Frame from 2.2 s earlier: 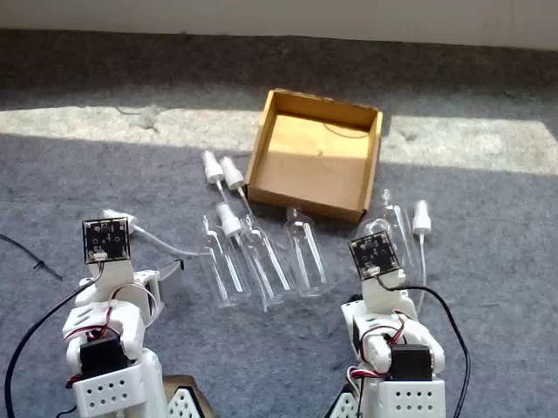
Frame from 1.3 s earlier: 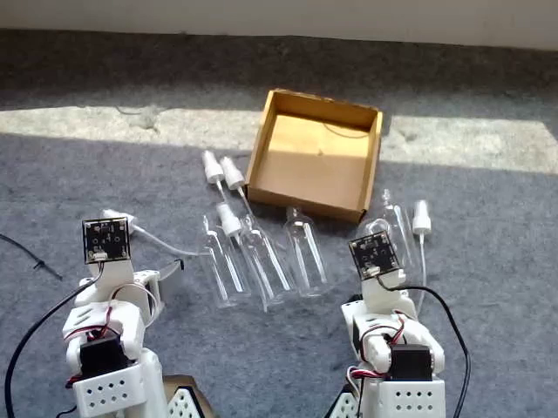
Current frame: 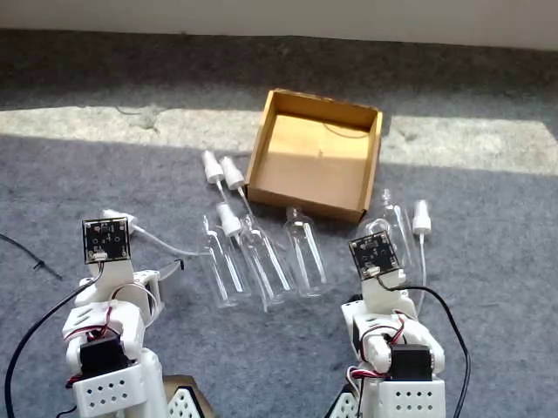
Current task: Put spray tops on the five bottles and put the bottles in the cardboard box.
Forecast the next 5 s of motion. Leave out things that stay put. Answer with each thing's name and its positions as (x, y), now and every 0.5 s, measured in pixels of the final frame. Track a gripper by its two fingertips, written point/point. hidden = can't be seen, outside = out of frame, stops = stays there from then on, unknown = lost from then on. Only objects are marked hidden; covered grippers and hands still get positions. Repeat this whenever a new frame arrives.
clear plastic bottle: (370, 245) (370, 245) (370, 245) (370, 245) (370, 245) (370, 245) (370, 245) hidden hidden (365, 245) (405, 237)
right gripper: (358, 297)/(375, 293) (358, 297)/(375, 293) (358, 296)/(375, 293) (358, 295)/(375, 292) (383, 285)/(400, 284) (391, 263)/(409, 261) (371, 250)/(413, 240) (350, 247)/(416, 231) (346, 246)/(406, 232) (348, 244)/(389, 235) (389, 233)/(427, 230)

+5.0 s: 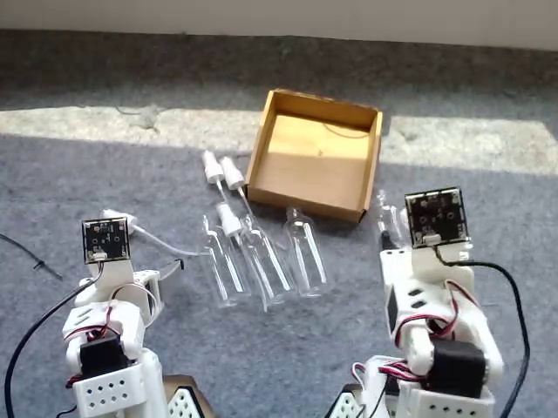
clear plastic bottle: (405, 237) hidden hidden hidden (503, 266) (504, 250) (504, 242) (503, 240) (503, 240) (504, 242) (505, 245)
right gripper: (385, 233)/(424, 229) (433, 242)/(468, 244) (481, 252)/(513, 259) (491, 254)/(524, 265) (488, 254)/(523, 268) (481, 238)/(520, 253) (480, 233)/(520, 244) (480, 233)/(521, 240) (480, 233)/(521, 237) (482, 234)/(523, 238) (484, 238)/(524, 241)

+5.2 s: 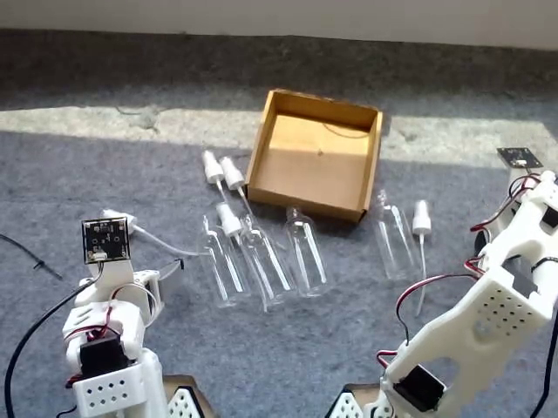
clear plastic bottle: (506, 246) (518, 224) hidden (425, 233) (417, 233) hidden hidden hidden (350, 209) (296, 245) (269, 256)
white spray top with tube: (146, 233) (146, 233) (146, 233) (146, 233) (146, 233) (140, 223) (131, 211) (122, 199) (147, 180) (164, 165) (188, 171)
left gripper: (115, 277)/(181, 263) (117, 280)/(183, 266) (77, 268)/(146, 256) (77, 216)/(152, 206) (91, 213)/(156, 185) (102, 205)/(150, 179) (110, 189)/(143, 174) (119, 172)/(135, 168) (140, 146)/(168, 146) (144, 133)/(178, 129) (160, 145)/(196, 138)
right gripper: (485, 239)/(525, 242) (496, 215)/(535, 223) (462, 202)/(500, 206) (422, 220)/(459, 220) (400, 227)/(437, 223) (391, 227)/(428, 222) (382, 227)/(420, 220) (373, 227)/(412, 219) (338, 198)/(376, 190) (277, 234)/(309, 216) (251, 257)/(274, 231)

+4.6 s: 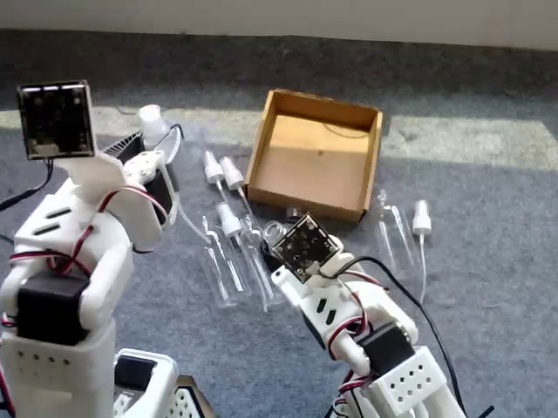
clear plastic bottle: (282, 253) (266, 257) (268, 257) (273, 255) (284, 253) (284, 253) (289, 253) (297, 252) (305, 252) stops
white spray top with tube: (167, 163) (193, 172) (218, 179) (218, 175) (216, 177) (230, 180) (276, 201) (281, 206) (287, 217) (290, 224) (295, 224)
left gripper: (144, 132)/(179, 126) (164, 149)/(201, 141) (192, 155)/(228, 150) (190, 150)/(228, 145) (186, 156)/(223, 151) (204, 159)/(240, 156) (255, 177)/(290, 182) (260, 180)/(295, 186) (273, 186)/(308, 196) (274, 187)/(315, 201) (248, 176)/(294, 192)
right gripper: (264, 244)/(294, 224) (248, 260)/(269, 233) (249, 261)/(271, 235) (255, 259)/(279, 234) (265, 255)/(292, 232) (265, 255)/(292, 232) (267, 258)/(299, 233) (271, 249)/(305, 220) (276, 243)/(315, 215) (276, 242)/(315, 216) (275, 233)/(310, 211)

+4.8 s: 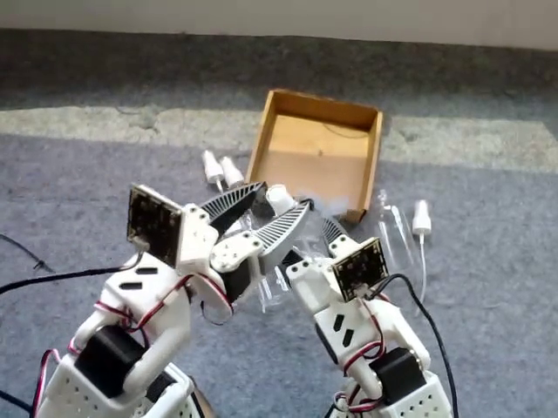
clear plastic bottle: (308, 251) (305, 248) (305, 247) (305, 248) (305, 248) (305, 248) (304, 247) (315, 244) (335, 187) (339, 167) (325, 195)
white spray top with tube: (294, 223) (296, 226) (297, 226) (297, 226) (296, 226) (296, 226) (297, 227) (308, 226) (333, 156) (339, 130) (322, 162)
left gripper: (265, 183)/(310, 201) (221, 166)/(269, 178) (242, 171)/(286, 182) (239, 173)/(285, 189) (234, 162)/(281, 177) (233, 148)/(281, 161) (242, 163)/(287, 177) (251, 161)/(296, 177) (235, 199)/(285, 215) (228, 220)/(284, 241) (240, 217)/(298, 249)
right gripper: (276, 237)/(314, 213) (272, 226)/(303, 208) (272, 228)/(304, 208) (271, 229)/(304, 209) (271, 227)/(303, 208) (272, 225)/(303, 208) (272, 226)/(303, 208) (283, 223)/(315, 205) (306, 157)/(345, 151) (311, 133)/(352, 134) (296, 167)/(334, 165)

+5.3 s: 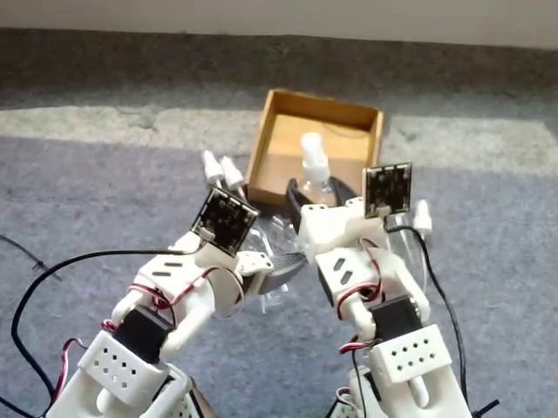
clear plastic bottle: (321, 209) (322, 219) (323, 229) (320, 226) (317, 223) (311, 220) (312, 218) (338, 157) (355, 103) (361, 97) (364, 97)
white spray top with tube: (318, 177) (317, 186) (316, 196) (313, 193) (310, 190) (304, 189) (306, 190) (336, 129) (357, 74) (365, 70) (368, 70)
left gripper: (248, 215)/(308, 257) (251, 210)/(309, 254) (254, 206)/(310, 251) (257, 213)/(313, 258) (260, 220)/(316, 266) (260, 221)/(317, 266) (257, 218)/(315, 261) (257, 221)/(314, 262) (264, 233)/(316, 278) stops
right gripper: (292, 180)/(331, 178) (291, 189)/(331, 185) (289, 198)/(330, 192) (285, 194)/(327, 188) (281, 191)/(324, 184) (275, 190)/(317, 182) (276, 186)/(320, 177) (309, 125)/(350, 120) (335, 77)/(374, 79) (344, 80)/(380, 84) (346, 79)/(382, 84)

